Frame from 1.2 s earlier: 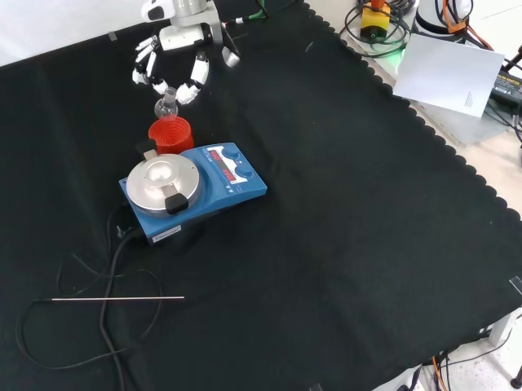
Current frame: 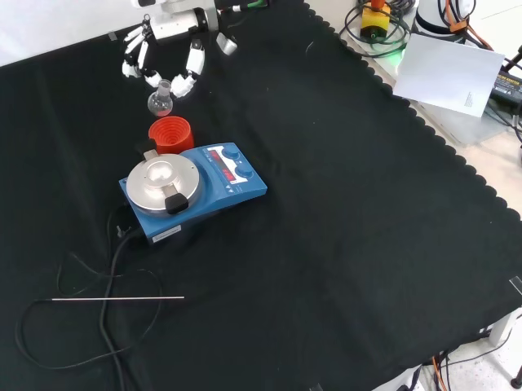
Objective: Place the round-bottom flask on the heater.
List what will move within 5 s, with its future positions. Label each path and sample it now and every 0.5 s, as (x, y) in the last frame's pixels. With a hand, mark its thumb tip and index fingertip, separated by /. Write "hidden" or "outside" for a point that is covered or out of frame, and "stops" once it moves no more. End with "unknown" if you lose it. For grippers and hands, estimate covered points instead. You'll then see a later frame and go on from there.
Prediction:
clear round-bottom flask: (161, 99) (160, 109) (158, 121) (157, 136) (159, 150) (159, 157) (159, 162) (160, 165) stops
white five-fingered robot hand: (174, 90)/(158, 83) (174, 99)/(157, 93) (172, 110)/(155, 104) (171, 125)/(154, 120) (172, 139)/(155, 136) (172, 146)/(156, 142) (172, 151)/(157, 147) (173, 154)/(157, 151) (170, 151)/(154, 149) (168, 147)/(152, 147) (171, 141)/(140, 138)

